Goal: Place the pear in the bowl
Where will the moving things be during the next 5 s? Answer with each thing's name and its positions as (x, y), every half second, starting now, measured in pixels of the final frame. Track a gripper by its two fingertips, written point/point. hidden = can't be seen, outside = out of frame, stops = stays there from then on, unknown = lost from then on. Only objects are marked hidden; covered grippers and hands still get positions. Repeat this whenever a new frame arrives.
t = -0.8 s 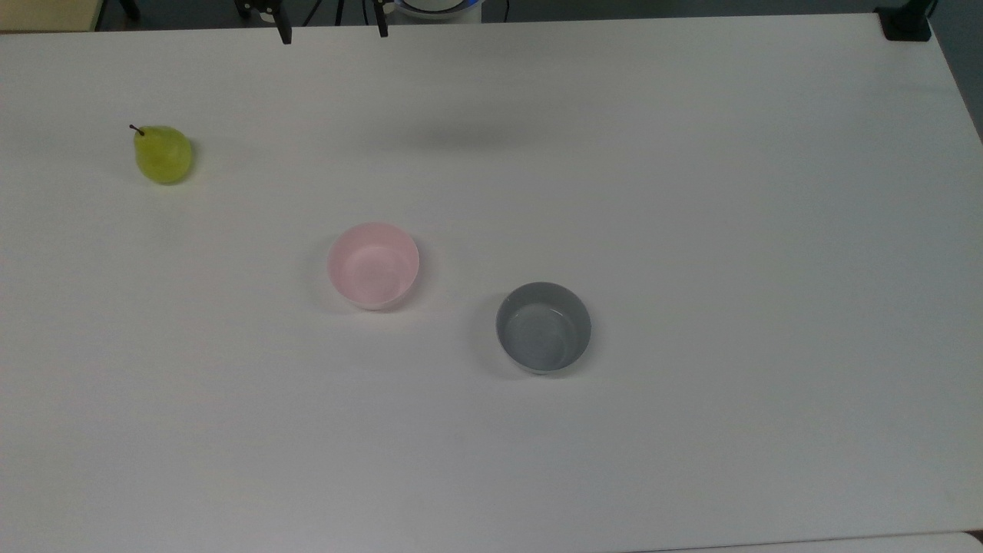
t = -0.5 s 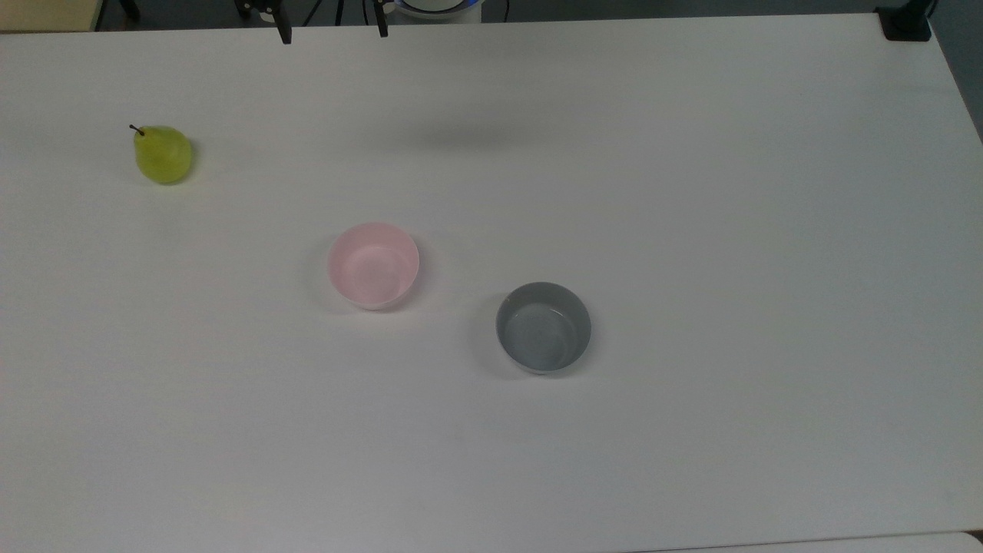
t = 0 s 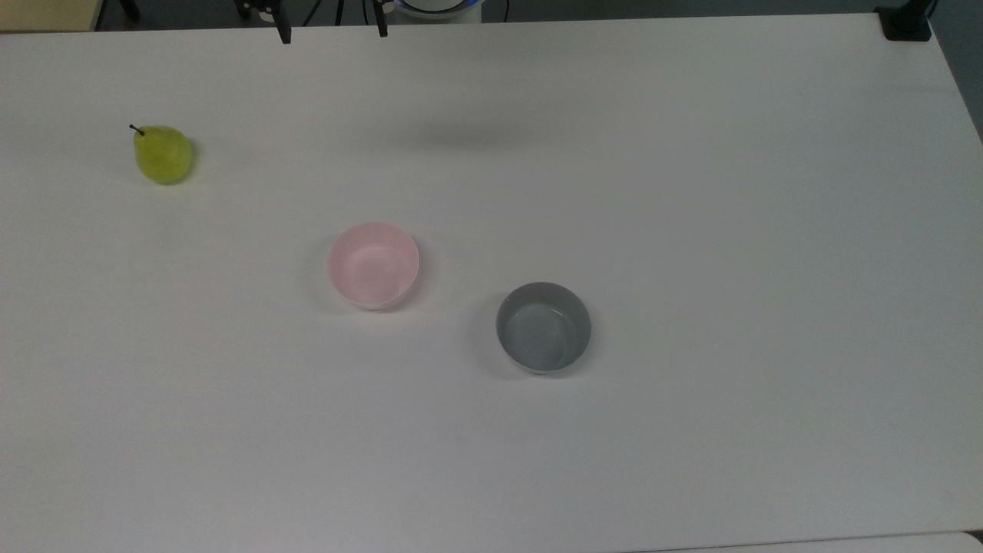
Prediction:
green pear: (163, 155) (163, 155) (163, 155) (163, 155) (163, 155) (163, 155) (161, 156) (158, 158) (150, 144) (144, 117) (182, 100)
black robot gripper: (287, 41)/(384, 35) (252, 36)/(348, 15) (184, 37)/(272, 8) (122, 51)/(204, 17) (104, 109)/(180, 82) (97, 137)/(170, 113) (113, 150)/(172, 129) (129, 154)/(170, 139) (121, 140)/(164, 126) (112, 112)/(161, 97) (146, 93)/(201, 80)

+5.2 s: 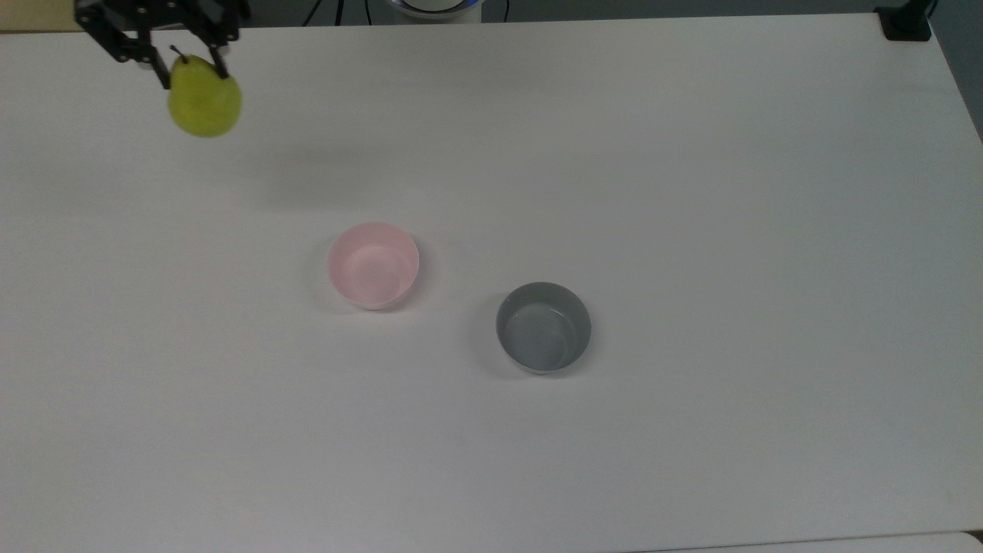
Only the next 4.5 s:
green pear: (204, 97) (290, 141) (337, 193) (354, 242) (370, 267) (379, 271) stops
black robot gripper: (167, 88)/(224, 77) (258, 132)/(314, 124) (307, 184)/(359, 177) (327, 233)/(374, 226) (346, 258)/(390, 252) (345, 259)/(402, 253) (312, 219)/(394, 212) (274, 117)/(365, 116) (266, 33)/(362, 37) (269, 14)/(366, 20)

